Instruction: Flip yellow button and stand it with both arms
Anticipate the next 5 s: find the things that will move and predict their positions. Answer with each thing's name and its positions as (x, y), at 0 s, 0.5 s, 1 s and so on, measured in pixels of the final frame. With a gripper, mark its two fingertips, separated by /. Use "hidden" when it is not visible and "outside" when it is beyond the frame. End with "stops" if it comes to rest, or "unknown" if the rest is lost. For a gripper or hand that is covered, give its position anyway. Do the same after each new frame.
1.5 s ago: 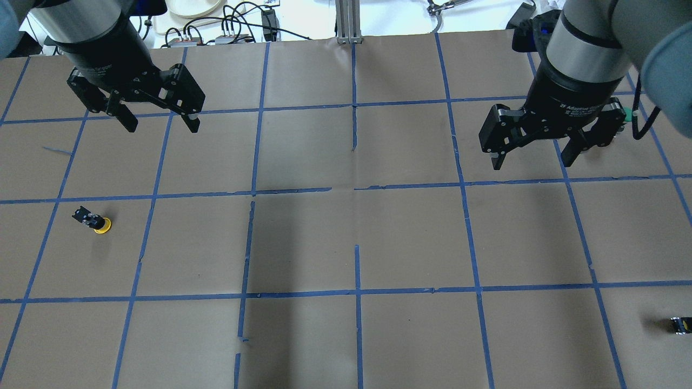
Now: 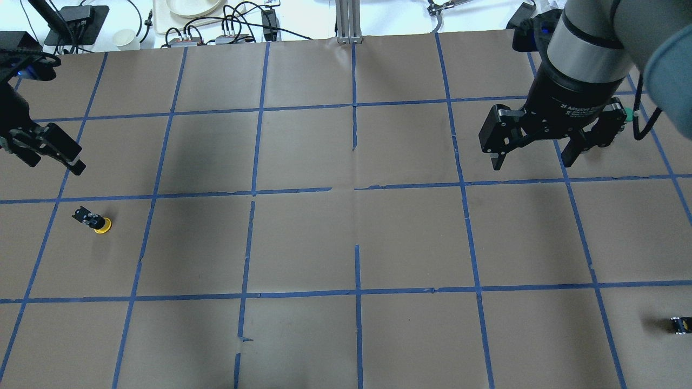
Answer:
yellow push button: (92, 220) (92, 220) (92, 220) (92, 220) (92, 220) (92, 221) (93, 215) (111, 193) (191, 160) (270, 126) (311, 84)
robot's left gripper: (38, 163)/(80, 171) (47, 190)/(83, 203) (61, 208)/(89, 226) (70, 207)/(96, 226) (72, 211)/(100, 226) (78, 213)/(100, 227) (83, 214)/(95, 222) (88, 190)/(100, 197) (176, 162)/(187, 165) (259, 129)/(268, 122) (306, 90)/(310, 70)
robot's right gripper: (498, 164)/(562, 162) (498, 164)/(562, 161) (498, 163)/(562, 161) (499, 163)/(563, 160) (500, 161)/(564, 158) (500, 160)/(564, 158) (500, 161)/(564, 158) (499, 159)/(562, 156) (485, 150)/(549, 159) (447, 121)/(497, 158) (442, 69)/(471, 127)

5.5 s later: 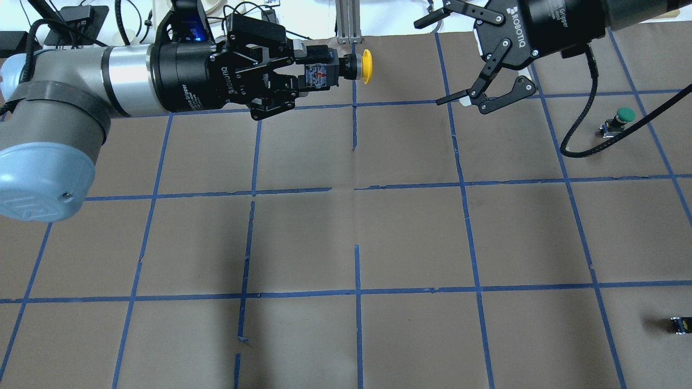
robot's left gripper: (331, 80)/(331, 55) (342, 74)/(341, 48) stops
robot's right gripper: (417, 32)/(438, 101) (391, 26)/(411, 99) (374, 33)/(395, 106) (365, 31)/(383, 102) (360, 45)/(374, 100) (359, 66)/(367, 98) (361, 72)/(365, 88) (363, 69)/(367, 84) (363, 46)/(375, 96) (369, 28)/(385, 104) (370, 28)/(382, 103)

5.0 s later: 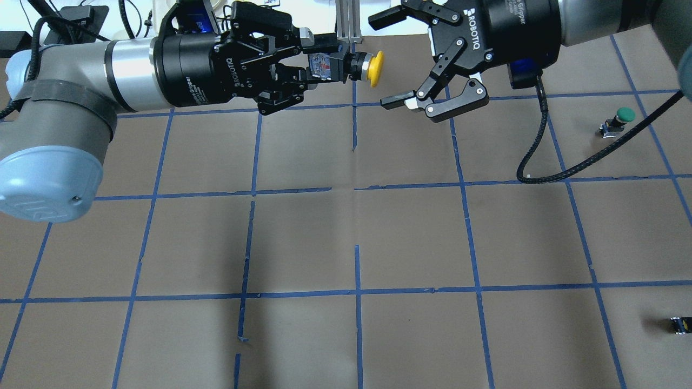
yellow push button: (345, 67) (345, 68) (345, 67) (345, 66) (345, 66) (345, 66) (345, 65) (345, 64) (360, 57) (395, 44) (449, 75)
robot's left gripper: (342, 70)/(341, 44) (342, 71)/(341, 44) (342, 70)/(341, 43) (343, 69)/(341, 42) (343, 69)/(342, 42) (343, 70)/(342, 43) (343, 70)/(342, 43) (342, 69)/(342, 41) (335, 81)/(332, 24) (315, 85)/(323, 27) (282, 111)/(309, 70)
robot's right gripper: (370, 28)/(382, 102) (368, 31)/(376, 102) (367, 39)/(374, 108) (366, 43)/(373, 109) (363, 39)/(368, 104) (358, 50)/(360, 91) (358, 56)/(359, 87) (358, 55)/(359, 84) (361, 51)/(362, 80) (403, 29)/(404, 59) (451, 68)/(458, 95)

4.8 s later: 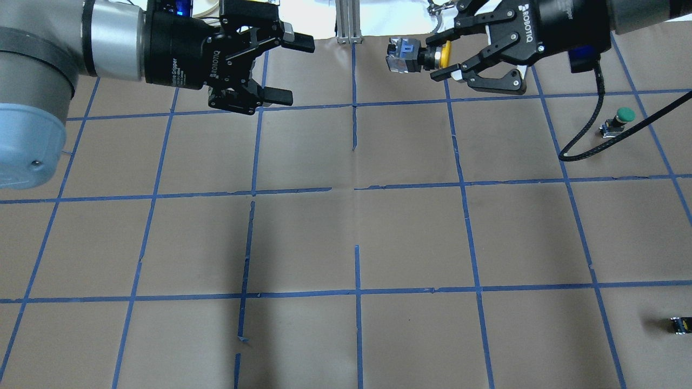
yellow push button: (418, 55) (484, 97) (549, 139) (607, 170) (638, 189) (650, 201) (650, 204) stops
robot's left gripper: (297, 96)/(316, 46) (267, 126)/(298, 92) (232, 142)/(272, 117) (202, 139)/(251, 129) (163, 136)/(217, 143) (140, 130)/(195, 132) stops
robot's right gripper: (427, 45)/(430, 74) (482, 105)/(497, 126) (547, 148)/(570, 154) (609, 159)/(633, 164) (640, 179)/(663, 185) (649, 191)/(670, 201) (651, 194)/(671, 203) (648, 197)/(667, 207) (641, 191)/(679, 209) (643, 173)/outside (624, 142)/(680, 161)

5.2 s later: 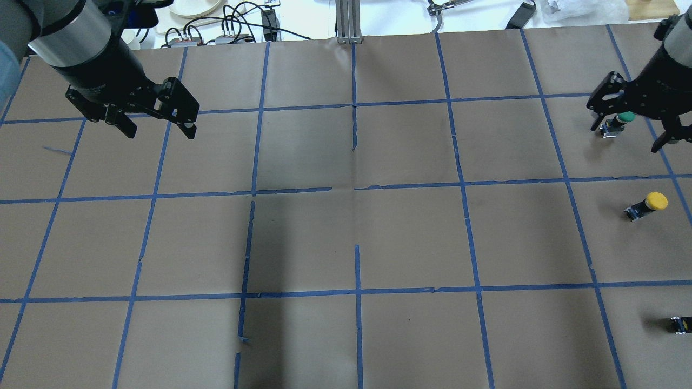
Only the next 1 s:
robot's right gripper: (598, 129)/(654, 149) (522, 146)/(583, 159) (500, 166)/(561, 167)

